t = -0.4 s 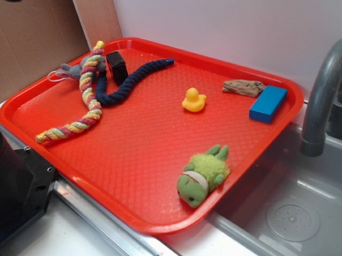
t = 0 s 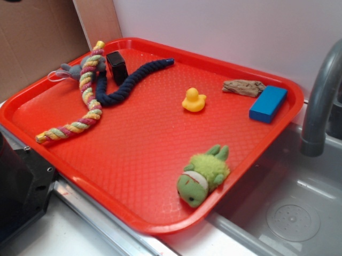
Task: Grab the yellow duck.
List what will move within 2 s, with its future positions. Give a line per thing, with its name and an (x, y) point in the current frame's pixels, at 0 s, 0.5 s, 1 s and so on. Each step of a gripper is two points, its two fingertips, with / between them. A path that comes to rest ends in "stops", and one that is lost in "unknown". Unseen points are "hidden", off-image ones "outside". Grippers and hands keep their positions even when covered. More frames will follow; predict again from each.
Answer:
robot's right gripper: outside (112, 34)/(128, 53) (190, 78)/(198, 101) (201, 101)/(210, 121) (171, 100)/(181, 116)

